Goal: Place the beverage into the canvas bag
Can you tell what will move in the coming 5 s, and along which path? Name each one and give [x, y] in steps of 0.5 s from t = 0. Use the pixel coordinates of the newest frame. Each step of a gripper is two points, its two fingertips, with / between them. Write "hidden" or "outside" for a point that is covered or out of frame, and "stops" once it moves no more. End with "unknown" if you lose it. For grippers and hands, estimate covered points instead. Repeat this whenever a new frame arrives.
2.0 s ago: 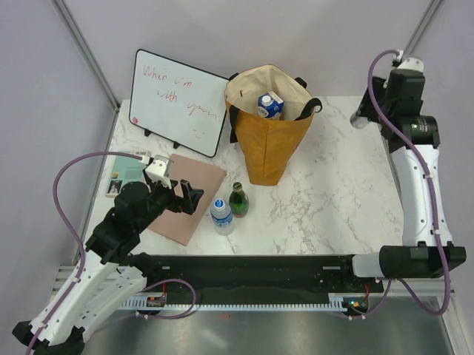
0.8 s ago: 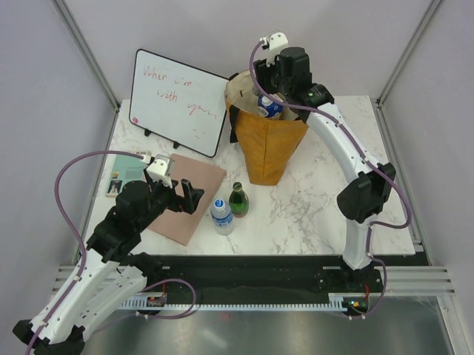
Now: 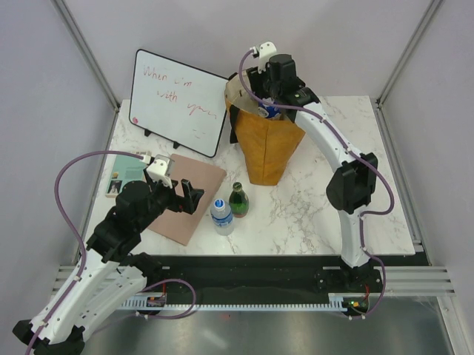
blue and white carton: [270, 108] [272, 112] [272, 112] [273, 112] [277, 112] [278, 112] [278, 113] [278, 114] [277, 111] [270, 106] [270, 106]
robot's right gripper: [253, 87]/[267, 80] [255, 99]/[268, 92] [254, 98]/[268, 91] [257, 98]/[270, 92] [262, 100]/[276, 95] [264, 99]/[278, 94] [261, 102]/[276, 97] [261, 102]/[277, 97] [263, 92]/[280, 87] [253, 99]/[271, 91] [234, 170]/[248, 158]

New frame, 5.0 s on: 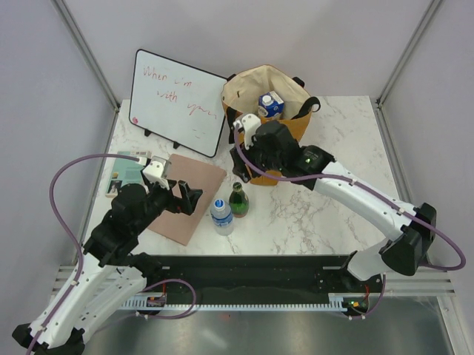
green glass bottle: [238, 201] [238, 201] [238, 201] [238, 201] [238, 201] [244, 199] [243, 180] [233, 128] [256, 98] [263, 84] [261, 108]
robot's right gripper: [234, 170]/[248, 159] [227, 188]/[240, 176] [232, 198]/[243, 188] [230, 195]/[241, 186] [230, 193]/[240, 185] [237, 190]/[244, 184] [235, 163]/[242, 157] [222, 100]/[231, 94] [246, 58]/[255, 54] [254, 48]/[264, 44] [247, 94]/[254, 90]

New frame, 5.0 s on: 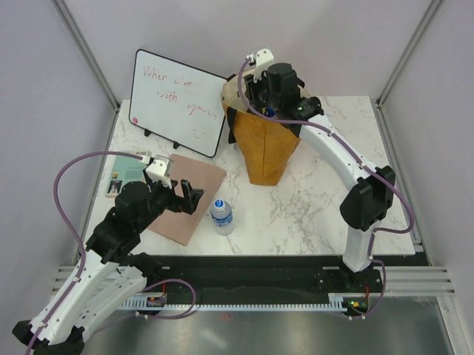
robot's right gripper: [247, 92]/[254, 88] [250, 99]/[257, 94] [255, 99]/[262, 94] [264, 108]/[271, 104] [269, 106]/[276, 102] [267, 107]/[274, 103] [264, 122]/[271, 118] [264, 128]/[270, 123] [258, 122]/[264, 118] [261, 140]/[266, 136] [261, 139]/[267, 135]

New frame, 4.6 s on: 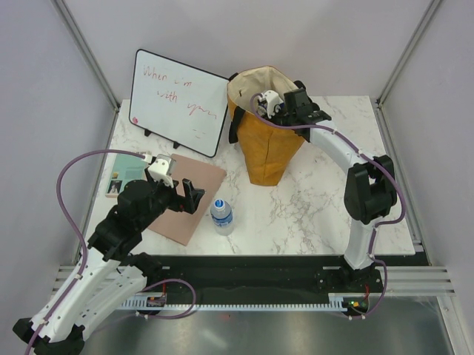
robot's left gripper: [179, 182]/[203, 190] [179, 182]/[203, 190] [179, 182]/[203, 190] [179, 182]/[203, 190] [175, 181]/[200, 188] [156, 181]/[184, 183] [128, 176]/[155, 175] [131, 178]/[158, 177] [132, 182]/[159, 181] [136, 183]/[163, 183] [144, 184]/[170, 184]
robot's right gripper: [261, 140]/[266, 136] [261, 137]/[268, 131] [267, 114]/[279, 106] [268, 100]/[286, 90] [231, 152]/[251, 133] [215, 190]/[232, 168] [214, 205]/[229, 183] [213, 210]/[227, 187] [216, 220]/[230, 197] [218, 216]/[226, 203] [225, 212]/[232, 202]

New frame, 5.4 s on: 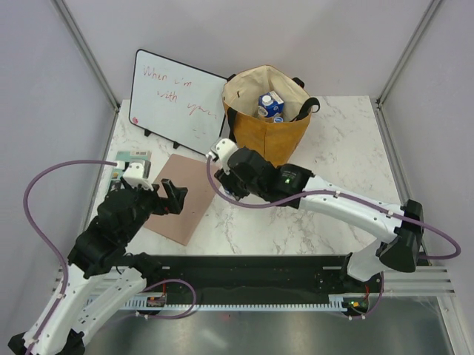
water bottle with blue label: [234, 189] [245, 137] [257, 104] [269, 96] [276, 97] [281, 104] [285, 109] [286, 114] [290, 118] [290, 117] hidden
robot's left gripper: [160, 185]/[186, 188] [179, 190]/[203, 196] stops
robot's right gripper: [229, 185]/[238, 174] [241, 127]/[254, 118] [254, 90]/[268, 83] [260, 75]/[275, 68] [273, 70]/[288, 64] [277, 91]/[291, 85] [281, 99]/[295, 93] [283, 113]/[297, 108] [288, 116]/[301, 111] [285, 110]/[297, 105] [284, 121]/[295, 116]

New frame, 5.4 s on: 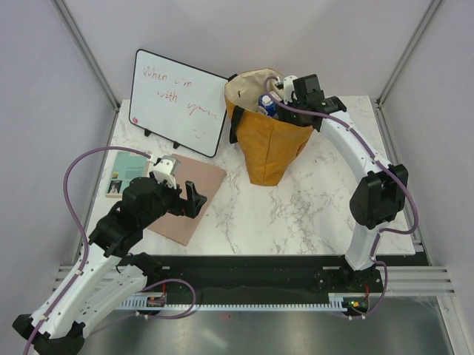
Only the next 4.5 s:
robot's left gripper: [182, 190]/[205, 198] [182, 190]/[205, 198] [182, 190]/[205, 198] [182, 190]/[205, 198] [182, 190]/[205, 198] [182, 190]/[205, 198] [182, 190]/[205, 198] [182, 190]/[205, 198] [175, 172]/[200, 180] [171, 158]/[196, 166]
robot's right gripper: [282, 129]/[293, 124] [281, 133]/[292, 128] [281, 135]/[292, 130] [281, 136]/[296, 129] [282, 121]/[301, 114] [283, 115]/[302, 108] [283, 107]/[303, 100] [278, 98]/[304, 91] [293, 110]/[321, 109] [319, 125]/[347, 127]

